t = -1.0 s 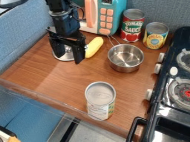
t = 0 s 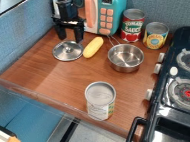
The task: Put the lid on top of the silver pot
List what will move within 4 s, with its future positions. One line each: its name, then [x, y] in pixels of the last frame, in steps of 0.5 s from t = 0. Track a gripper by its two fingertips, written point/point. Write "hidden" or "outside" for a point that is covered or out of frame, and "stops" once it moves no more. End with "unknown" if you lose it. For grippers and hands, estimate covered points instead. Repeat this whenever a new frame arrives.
silver pot lid: [68, 51] [68, 51] [68, 51] [68, 51] [64, 52] [62, 44] [82, 45] [108, 49] [124, 52]
black robot gripper: [63, 39]/[79, 42] [63, 43]/[78, 47] [64, 47]/[76, 50] [65, 51]/[72, 52] [62, 51]/[67, 52] [59, 42]/[65, 44] [79, 43]/[85, 44] [105, 48]/[111, 49] [120, 51]/[126, 52]

